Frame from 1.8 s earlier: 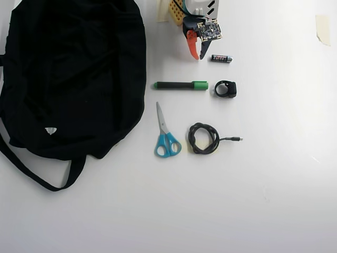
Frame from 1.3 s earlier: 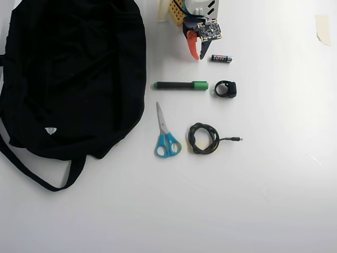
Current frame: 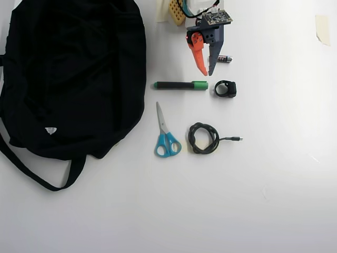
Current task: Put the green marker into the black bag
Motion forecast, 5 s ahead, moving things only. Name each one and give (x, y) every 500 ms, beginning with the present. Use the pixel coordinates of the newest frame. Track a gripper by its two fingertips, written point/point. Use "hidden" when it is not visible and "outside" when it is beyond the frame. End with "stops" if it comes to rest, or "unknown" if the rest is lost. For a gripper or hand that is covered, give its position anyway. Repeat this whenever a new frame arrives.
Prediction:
gripper: (213, 80)/(213, 80) (219, 100)/(218, 100) (218, 122)/(218, 122) (221, 138)/(221, 138) (221, 138)/(221, 138) (211, 117)/(211, 117) (206, 87)/(205, 87) (204, 75)/(204, 75) (204, 74)/(203, 74) (202, 75)/(202, 75) (194, 73)/(194, 73)

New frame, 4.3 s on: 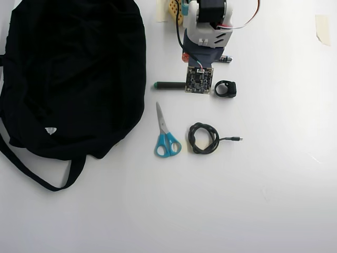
gripper: (202, 75)/(202, 75) (198, 69)/(198, 70) (190, 80)/(190, 80) (189, 82)/(189, 83) (188, 83)/(187, 86) (188, 85)/(184, 99) (188, 80)/(184, 98) (188, 81)/(185, 99) (188, 83)/(185, 101) (184, 83)/(181, 96) (184, 81)/(183, 87)

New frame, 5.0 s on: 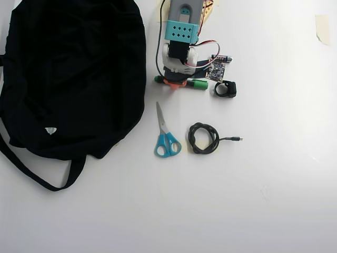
green marker: (181, 82) (182, 79) (182, 79) (184, 76) (187, 73) (185, 67) (176, 65) (150, 61) (117, 51) (85, 37) (71, 35)
gripper: (184, 81)/(183, 87) (184, 81)/(184, 83) (184, 83)/(184, 86) (186, 82)/(185, 85) (190, 79)/(188, 82) (192, 75)/(189, 76) (184, 74)/(181, 76) (169, 77)/(166, 77) (119, 57)/(116, 56) (84, 57)/(81, 55) (95, 60)/(86, 54)

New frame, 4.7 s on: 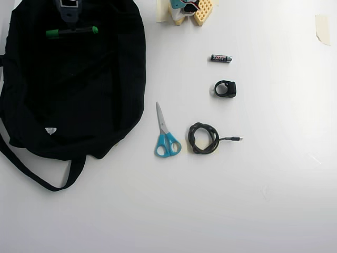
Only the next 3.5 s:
green marker: (72, 32) (71, 37) (70, 40) stops
gripper: (83, 56)/(76, 51) (137, 75)/(137, 75) (201, 68)/(201, 68) (199, 62)/(199, 62) stops

